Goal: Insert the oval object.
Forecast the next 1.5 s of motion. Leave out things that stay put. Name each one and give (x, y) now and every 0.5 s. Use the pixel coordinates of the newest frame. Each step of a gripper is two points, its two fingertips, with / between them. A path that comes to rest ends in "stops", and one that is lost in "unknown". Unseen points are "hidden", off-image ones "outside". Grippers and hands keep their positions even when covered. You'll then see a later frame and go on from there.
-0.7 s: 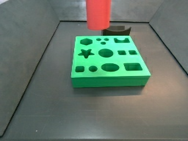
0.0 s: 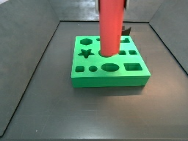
red oval peg: (111, 26) (112, 37) (112, 43) (112, 49)
robot gripper: (98, 14)/(125, 10) (99, 32)/(124, 32) (100, 40)/(124, 41) (100, 47)/(124, 47)

